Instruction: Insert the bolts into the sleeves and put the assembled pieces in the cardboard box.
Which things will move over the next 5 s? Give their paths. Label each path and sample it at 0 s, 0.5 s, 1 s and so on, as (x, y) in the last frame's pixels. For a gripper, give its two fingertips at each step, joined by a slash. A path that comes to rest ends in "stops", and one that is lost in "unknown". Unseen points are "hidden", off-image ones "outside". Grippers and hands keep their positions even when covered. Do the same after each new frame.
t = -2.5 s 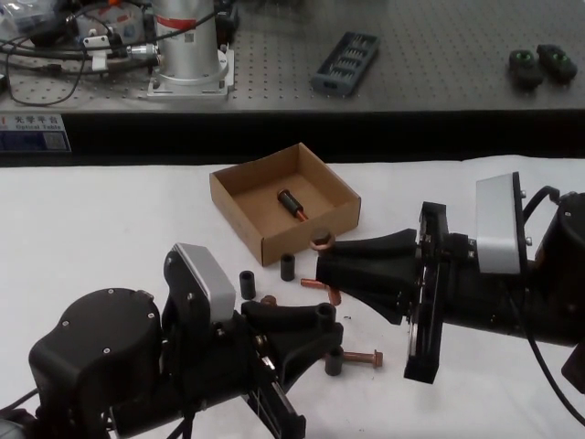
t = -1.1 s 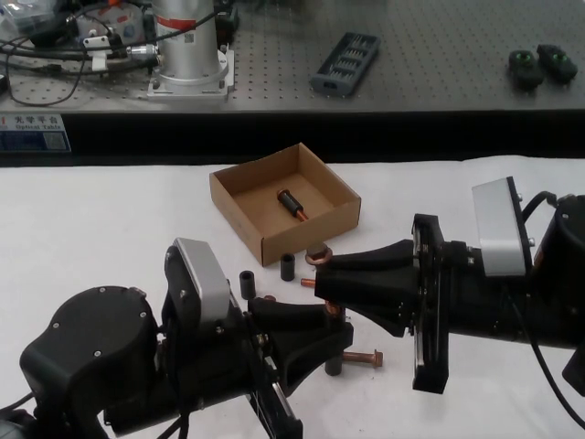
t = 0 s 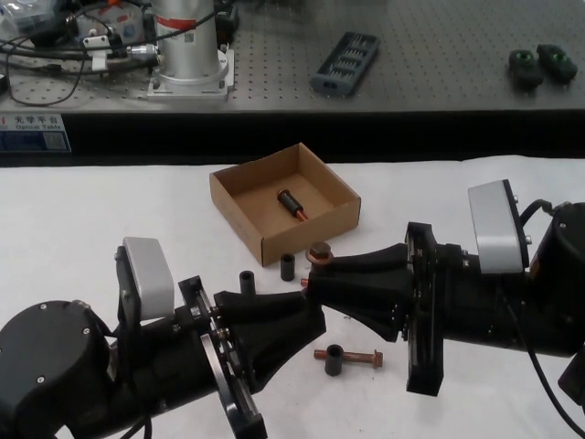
assembled bolt and sleeve: (292, 205) (292, 205) (292, 205) (292, 205) (292, 205) (292, 205) (292, 205) (292, 205) (292, 205) (295, 205) (307, 201)
copper bolt: (315, 286) (309, 312) (297, 305) (282, 275) (285, 169) (282, 161) (276, 183) (271, 201) (270, 203) (270, 211) (266, 218)
black sleeve: (313, 305) (309, 308) (299, 293) (284, 264) (286, 161) hidden hidden hidden hidden hidden (266, 214)
left gripper: (309, 297)/(324, 321) (307, 301)/(322, 325) (295, 286)/(312, 306) (276, 259)/(297, 271) (275, 157)/(299, 164) (273, 149)/(296, 155) (270, 170)/(291, 176) (267, 187)/(286, 192) (266, 189)/(286, 194) (261, 190)/(290, 198) (254, 165)/(297, 176)
right gripper: (313, 266)/(308, 286) (317, 266)/(308, 298) (341, 260)/(336, 301) (380, 251)/(383, 297) (399, 280)/(401, 326) (402, 288)/(403, 333) (402, 288)/(403, 333) (402, 288)/(403, 333) (402, 288)/(403, 333) (402, 288)/(403, 333) (414, 284)/(408, 320)

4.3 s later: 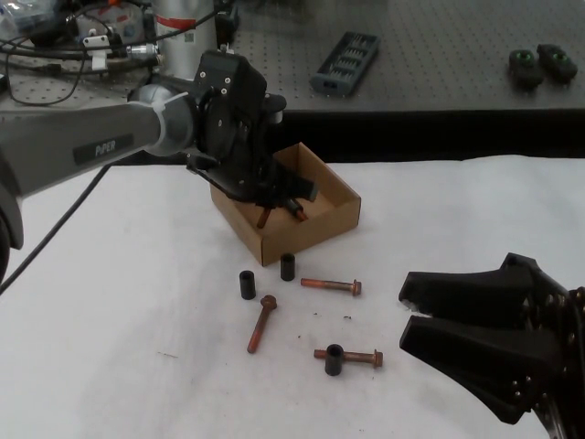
assembled bolt and sleeve: (292, 205) (300, 204) (317, 198) stops
copper bolt: (270, 206) (271, 218) (259, 218) (269, 218) (280, 218) stops
black sleeve: hidden (271, 215) (259, 213) (270, 214) (281, 214) stops
black sleeve: (334, 360) (334, 360) (334, 360) (334, 360) (334, 360) (334, 360) (326, 359) (317, 358) (307, 357) stops
left gripper: (265, 191)/(285, 197) (255, 189)/(297, 201) (251, 128)/(298, 139) (229, 165)/(280, 195) (187, 301)/(231, 339) (172, 329)/(214, 364) (170, 328)/(213, 362) stops
right gripper: (402, 288)/(403, 333) (402, 288)/(403, 333) (432, 279)/(415, 302) (429, 303)/(405, 328) (384, 332)/(359, 363) (369, 333)/(345, 365) (356, 328)/(332, 358) (341, 324)/(318, 352) (326, 319)/(304, 345) (318, 307)/(299, 333) (315, 321)/(299, 347)

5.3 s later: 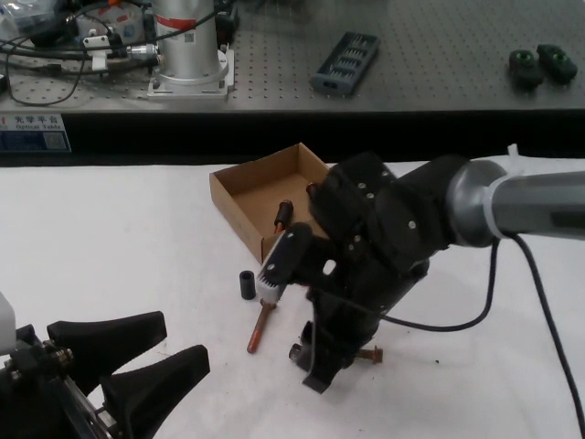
black sleeve: (305, 357) (305, 358) (313, 348) (376, 284) (448, 288) (519, 312) (529, 318) (531, 317) (537, 316) (537, 313) (526, 313)
copper bolt: (349, 352) (349, 352) (349, 352) (349, 352) (349, 352) (349, 352) (349, 352) (349, 352) (349, 352) (333, 322) (325, 258)
left gripper: (165, 325)/(207, 359) (165, 326)/(207, 360) (164, 327)/(207, 360) (161, 308)/(207, 335) (217, 299)/(254, 332) (287, 293)/(313, 336) (336, 327)/(340, 366) (355, 320)/(359, 356) (366, 334)/(369, 365) (346, 313)/(349, 327) (335, 241)/(347, 255)
right gripper: (314, 334)/(299, 360) (303, 344)/(293, 366) (311, 337)/(304, 355) (379, 278)/(363, 296) (453, 283)/(432, 302) (525, 308)/(501, 327) (536, 313)/(510, 330) (538, 312)/(512, 329) (544, 310)/(517, 327) (545, 307)/(518, 324) (534, 306)/(506, 326)

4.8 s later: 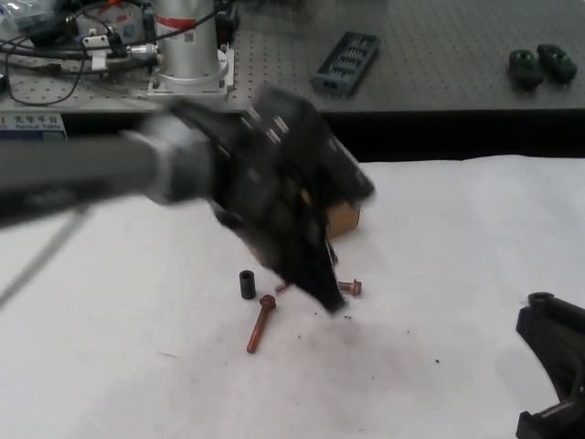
black sleeve: (538, 308) (506, 319) (443, 310) (380, 300) (353, 280) (351, 276) (349, 276) (347, 278) (346, 276) (348, 272) (349, 269)
copper bolt: (306, 273) (354, 235) (326, 227) (298, 218) (293, 197) (297, 201) (313, 212) (333, 225) (339, 231) (344, 238) (348, 249)
left gripper: (318, 259)/(327, 273) (360, 214)/(376, 230) (327, 204)/(345, 219) (295, 194)/(314, 209) (285, 181)/(305, 193) (287, 181)/(306, 191) (302, 189)/(323, 200) (321, 199)/(344, 212) (328, 206)/(352, 218) (332, 214)/(356, 226) (334, 222)/(361, 236)
right gripper: (548, 303)/(519, 320) (514, 311)/(485, 336) (449, 301)/(426, 325) (384, 292)/(367, 315) (358, 272)/(340, 295) (356, 268)/(338, 291) (354, 268)/(336, 292) (352, 270)/(334, 293) (352, 268)/(334, 291) (354, 264)/(335, 287) (356, 261)/(336, 284)

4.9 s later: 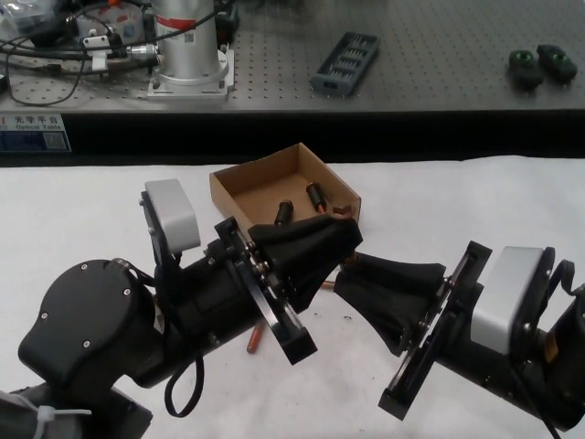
black sleeve: (349, 269) (350, 268) (352, 267) (356, 271) (369, 277) (369, 229) (353, 195) (338, 161) (322, 135) (308, 144) (305, 164)
copper bolt: (347, 248) (350, 255) (351, 258) (358, 282) (373, 287) (373, 240) (358, 205) (344, 170) (328, 143) (313, 151) (311, 172)
left gripper: (334, 220)/(360, 234) (336, 226)/(363, 241) (334, 227)/(362, 248) (324, 218)/(355, 245) (291, 206)/(315, 228) (254, 233)/(268, 243) (224, 251)/(241, 260) (194, 268)/(214, 278) (170, 285)/(192, 294) (169, 295)/(190, 304) (160, 305)/(181, 313)
right gripper: (356, 262)/(335, 284) (357, 261)/(336, 284) (361, 258)/(340, 281) (364, 262)/(343, 284) (376, 267)/(354, 288) (374, 221)/(353, 238) (358, 187)/(338, 205) (342, 153)/(323, 171) (326, 127)/(307, 145) (310, 136)/(291, 151) (306, 155)/(288, 168)

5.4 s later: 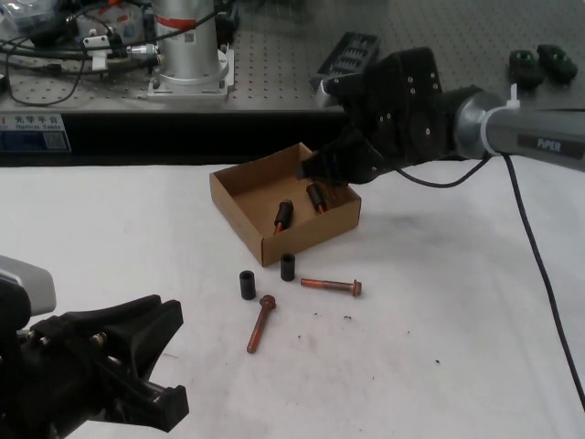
assembled bolt and sleeve: (316, 198) (309, 204) (296, 209) (286, 210) stops
copper bolt: (282, 218) (282, 218) (276, 218) (268, 219) stops
black sleeve: (283, 214) (283, 214) (276, 214) (268, 214) stops
black sleeve: (317, 170) (315, 184) (315, 193) stops
copper bolt: (323, 177) (320, 189) (319, 196) stops
left gripper: (159, 305)/(181, 313) (159, 305)/(181, 313) (159, 305)/(181, 313) (156, 307)/(178, 315) (151, 310)/(173, 317) (150, 299)/(173, 306) (173, 264)/(218, 275) (214, 257)/(265, 266) (234, 266)/(274, 271) (239, 266)/(270, 270) (243, 266)/(267, 269)
right gripper: (318, 160)/(301, 172) (315, 172)/(297, 187) (303, 155)/(285, 172) (293, 136)/(274, 154) (308, 159)/(292, 176) (395, 246)/(384, 261) (445, 324)/(436, 338) (466, 347)/(455, 361) (474, 342)/(461, 357) stops

